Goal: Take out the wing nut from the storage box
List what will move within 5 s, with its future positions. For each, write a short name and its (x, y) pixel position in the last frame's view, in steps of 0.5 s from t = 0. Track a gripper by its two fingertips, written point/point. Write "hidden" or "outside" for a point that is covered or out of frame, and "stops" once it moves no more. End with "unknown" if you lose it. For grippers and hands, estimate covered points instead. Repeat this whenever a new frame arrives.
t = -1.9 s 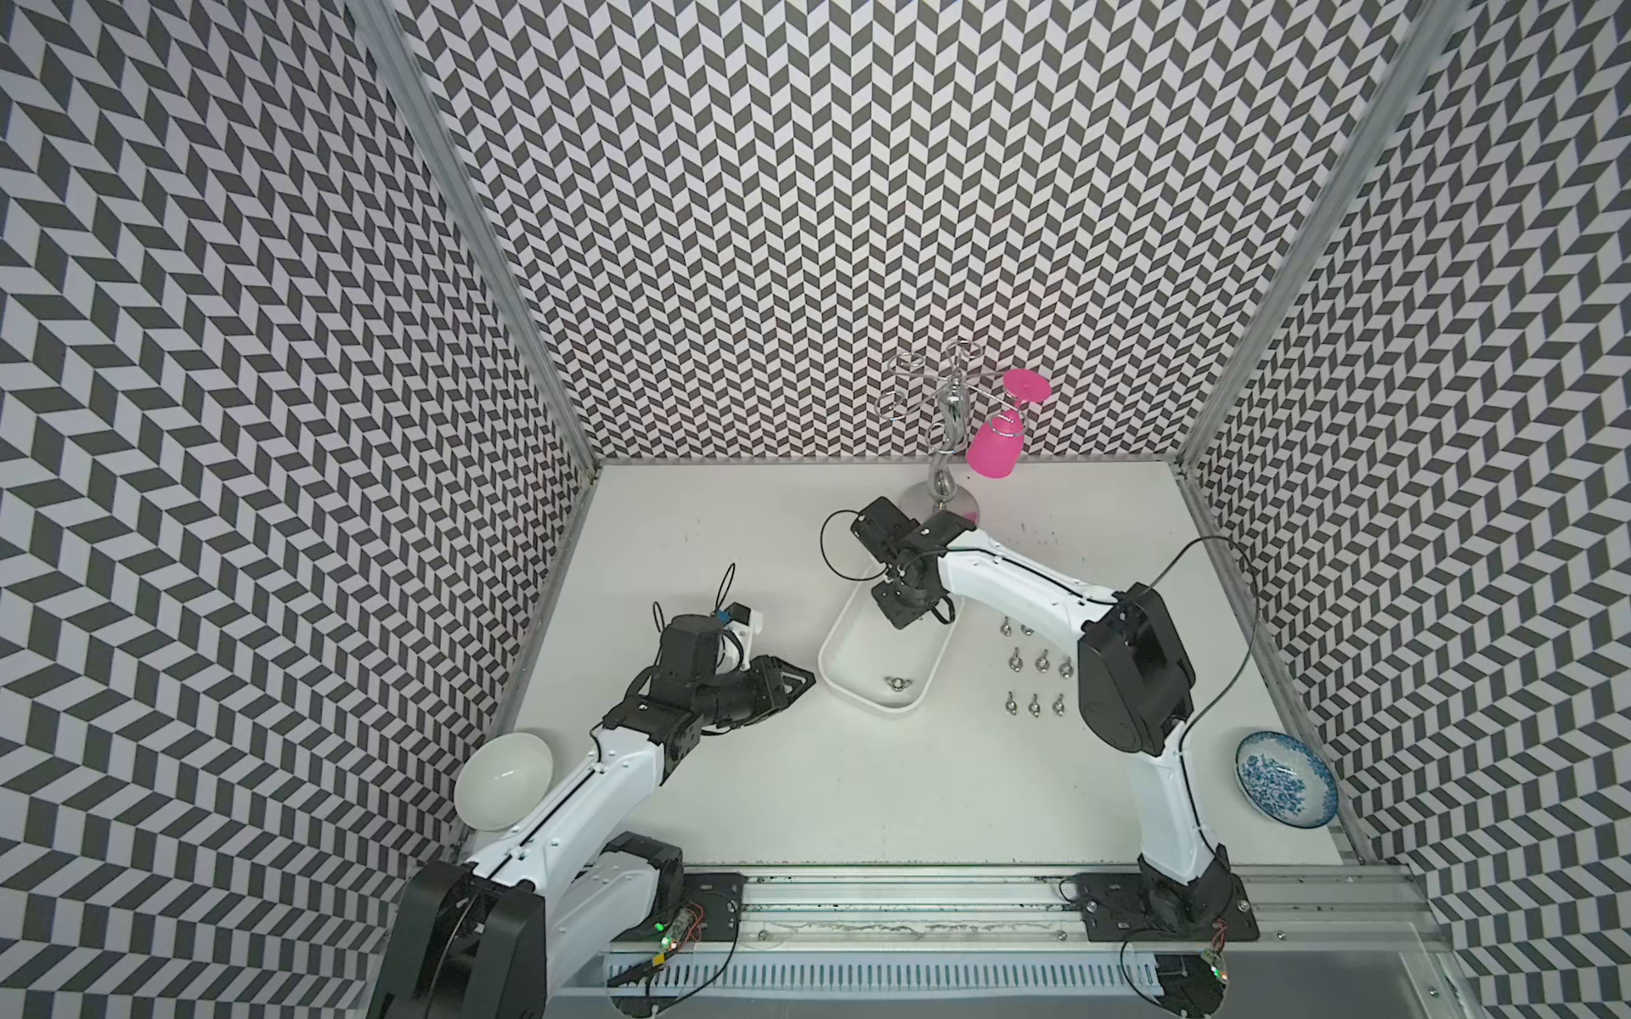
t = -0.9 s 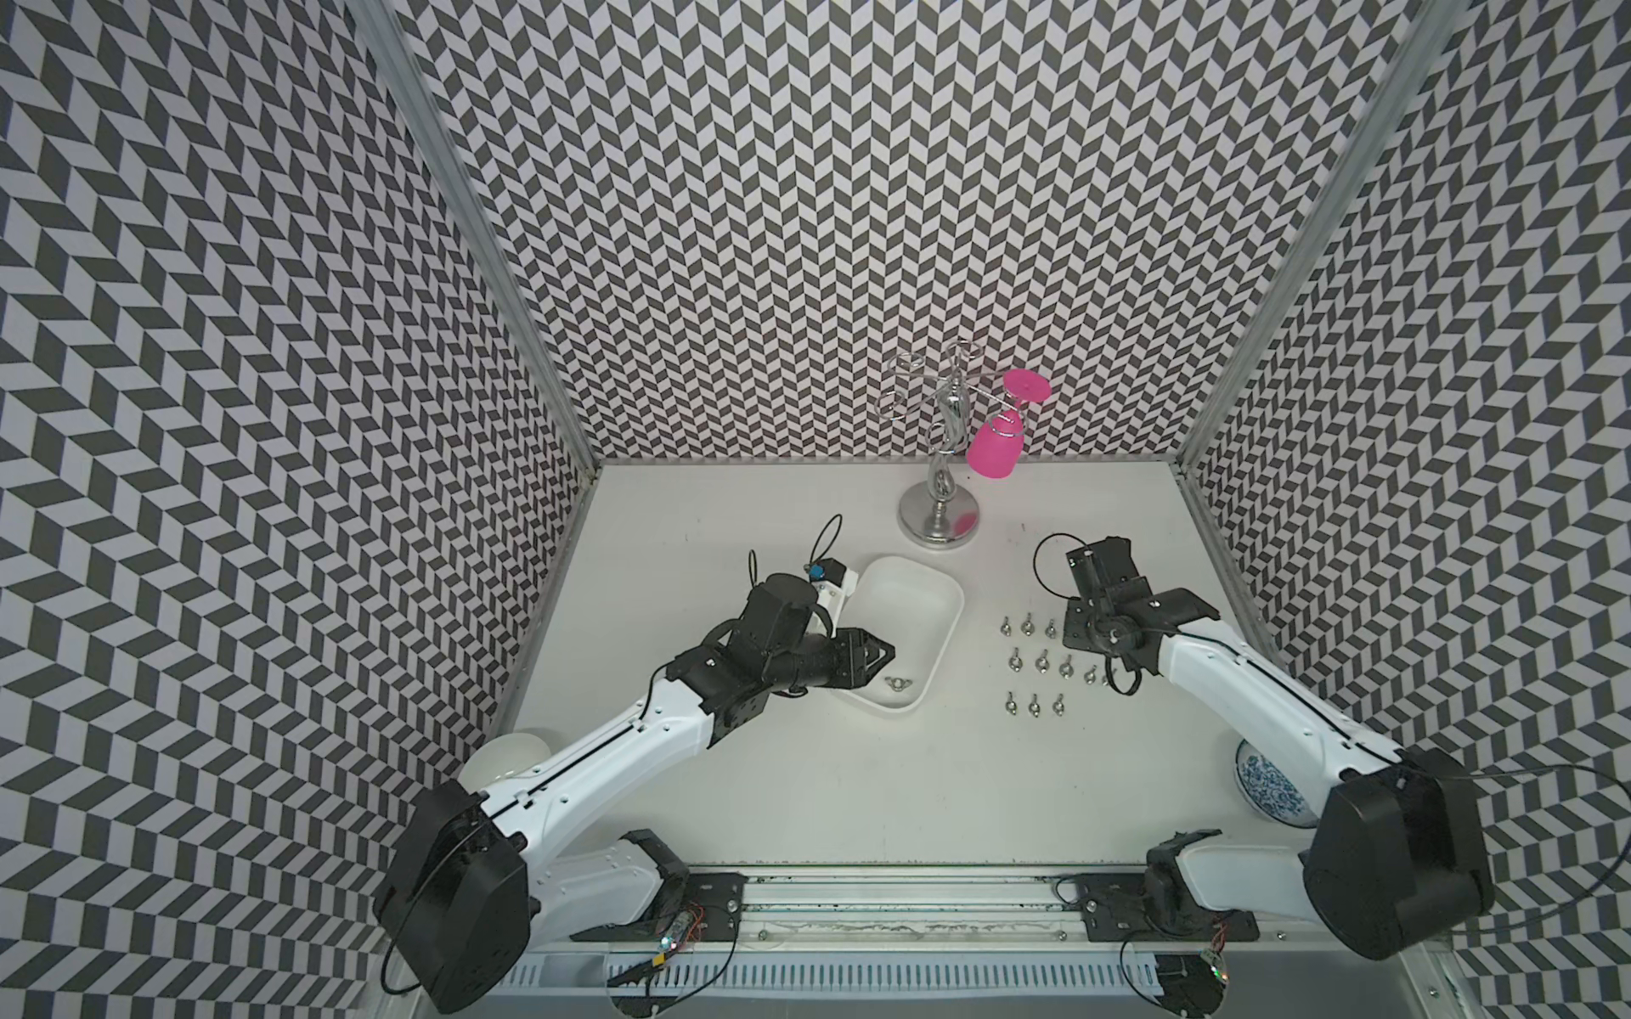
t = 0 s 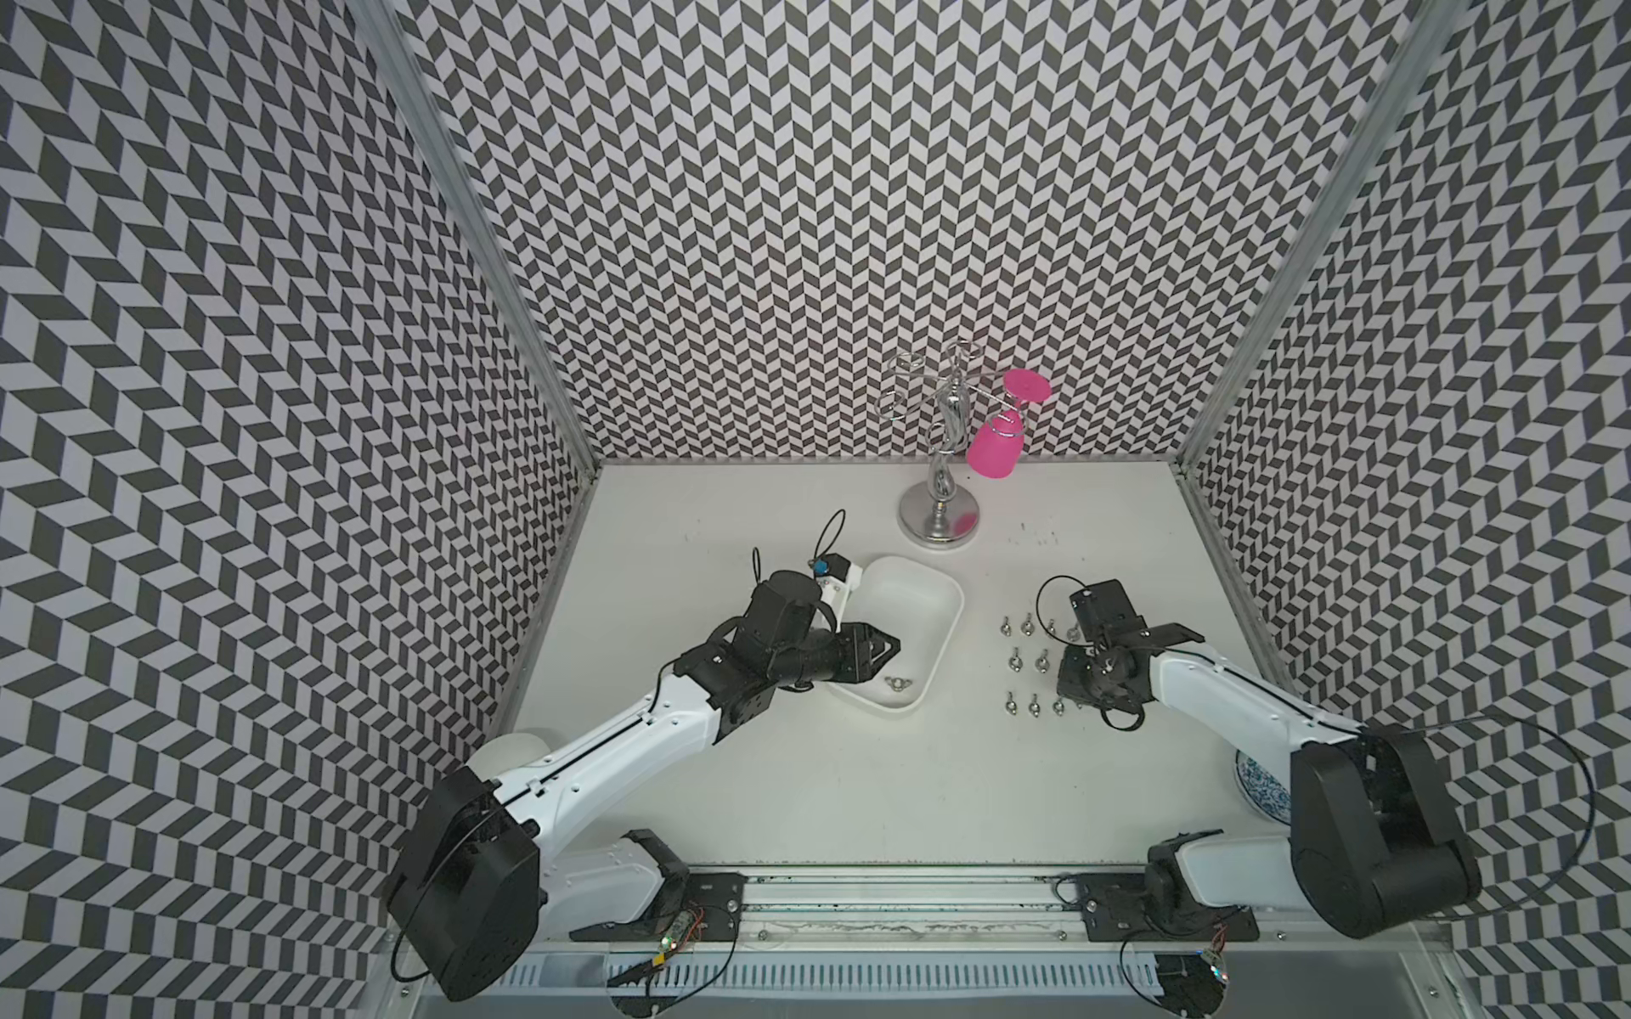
white storage box: (892, 632) (892, 632) (892, 632) (892, 632) (880, 634) (862, 638) (846, 645) stops
robot's left gripper: (884, 645)/(899, 646) (879, 646)/(894, 646) (843, 620)/(857, 618) (770, 610)/(772, 608) (810, 632)/(811, 631) (832, 699)/(833, 699) (833, 730)/(834, 729) (813, 722)/(820, 718) (775, 644)/(790, 637) (776, 658)/(791, 652) (776, 668)/(791, 661)
robot's right gripper: (1080, 689)/(1083, 690) (1077, 699)/(1080, 700) (1062, 658)/(1075, 661) (1000, 601)/(1001, 601) (953, 600)/(954, 600) (900, 606)/(901, 606) (883, 604)/(885, 604) (885, 593)/(899, 591) (874, 658)/(892, 657) stops

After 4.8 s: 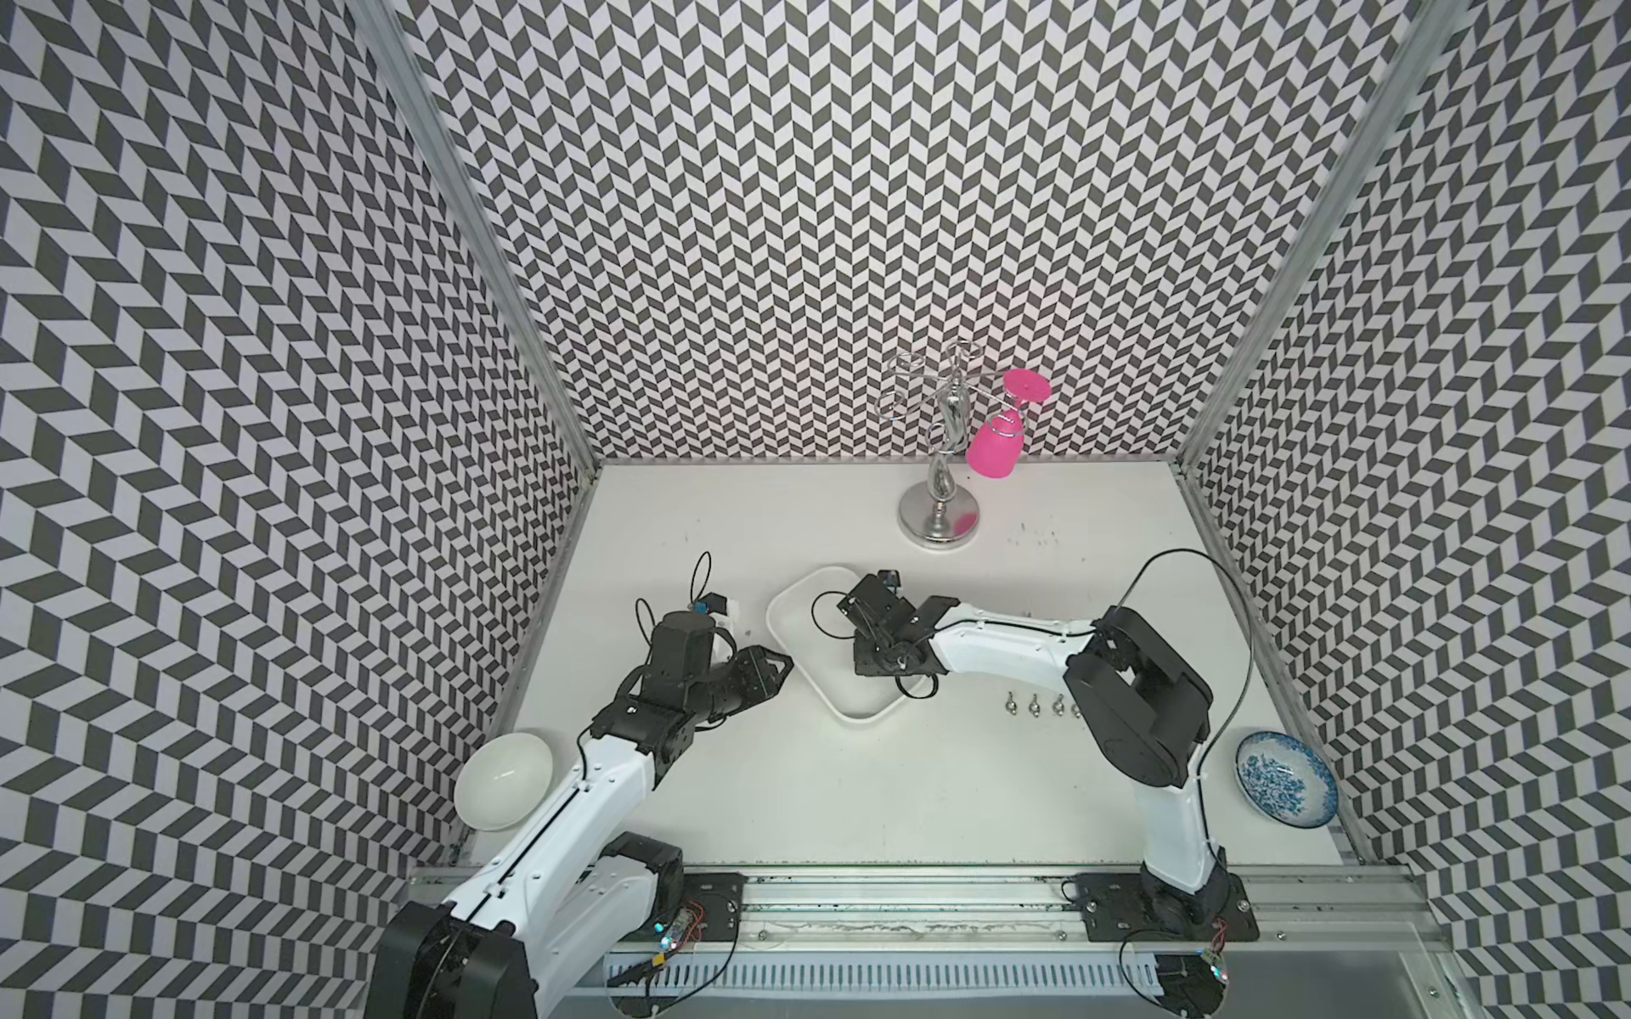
robot's left gripper: (776, 669)/(791, 662) (778, 668)/(792, 661) (779, 668)/(794, 661) (798, 642)/(812, 636) (910, 653)/(925, 654) (919, 656)/(935, 657) (911, 663)/(927, 664) (907, 666)/(924, 666) (846, 603)/(910, 606) (692, 524)/(762, 523) (621, 548)/(686, 537)
robot's right gripper: (871, 654)/(886, 654) (868, 644)/(882, 643) (870, 645)/(874, 644) (897, 595)/(900, 595) (1092, 663)/(1096, 665) (1113, 703)/(1117, 705) (1107, 703)/(1111, 705) (1102, 701)/(1111, 707) (1100, 591)/(1151, 621) (1075, 500)/(1143, 512) (1097, 554)/(1165, 563)

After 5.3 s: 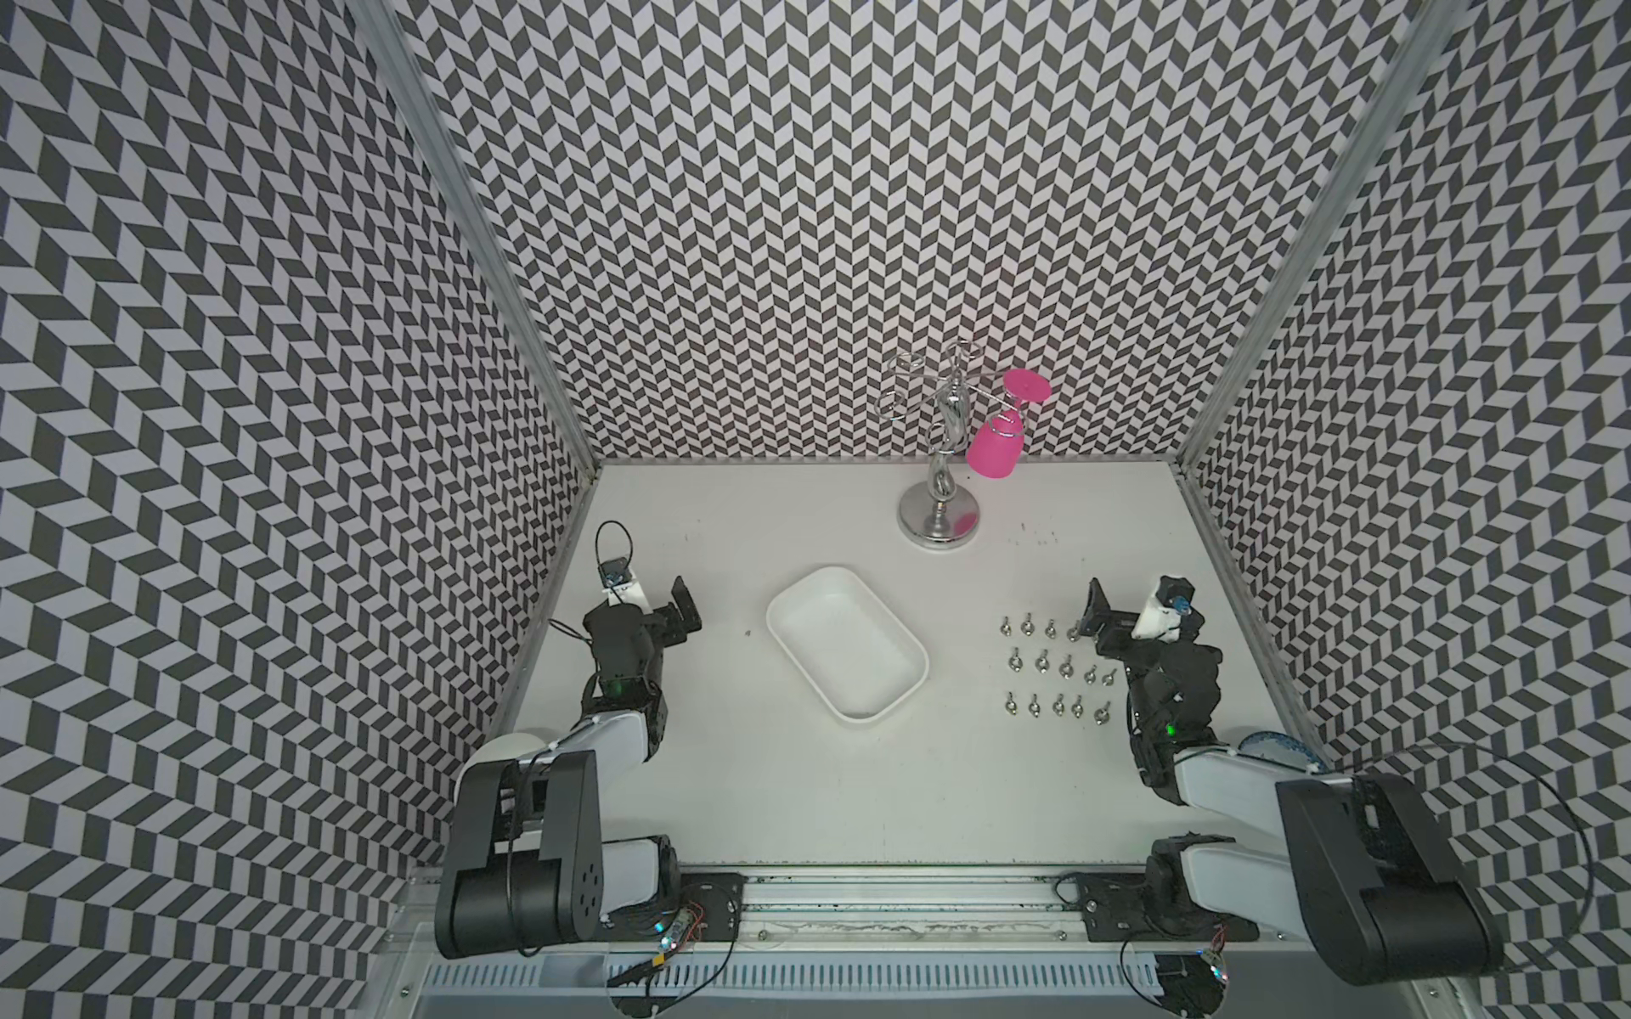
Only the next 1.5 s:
robot's left gripper: (614, 598)/(676, 581) (650, 600)/(712, 593) (651, 588)/(714, 583) (651, 586)/(714, 581)

